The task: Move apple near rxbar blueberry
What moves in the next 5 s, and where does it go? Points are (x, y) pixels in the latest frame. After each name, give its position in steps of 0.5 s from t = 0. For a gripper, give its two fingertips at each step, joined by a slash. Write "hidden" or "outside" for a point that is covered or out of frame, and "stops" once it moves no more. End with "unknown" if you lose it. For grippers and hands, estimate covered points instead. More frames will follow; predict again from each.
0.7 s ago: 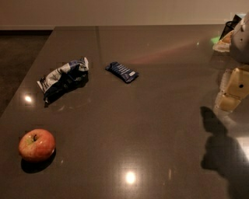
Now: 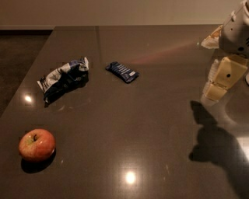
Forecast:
robot gripper: (202, 44)/(205, 104) (170, 46)/(180, 113) (139, 48)/(154, 121) (110, 53)/(132, 132) (103, 57)/(126, 137) (97, 67)/(112, 144) (87, 82)/(97, 155) (75, 101)/(81, 168) (62, 109)/(63, 176) (49, 112)/(46, 180) (40, 120)/(37, 171)

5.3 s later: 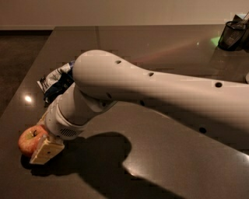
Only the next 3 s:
red apple: (36, 141) (48, 125) (73, 101) (99, 85) (118, 80) (121, 80) (124, 81)
robot gripper: (34, 128)/(32, 162) (46, 111)/(43, 146) (72, 88)/(70, 121) (98, 73)/(96, 104) (117, 69)/(115, 97) (120, 70)/(117, 96) (123, 70)/(119, 95)

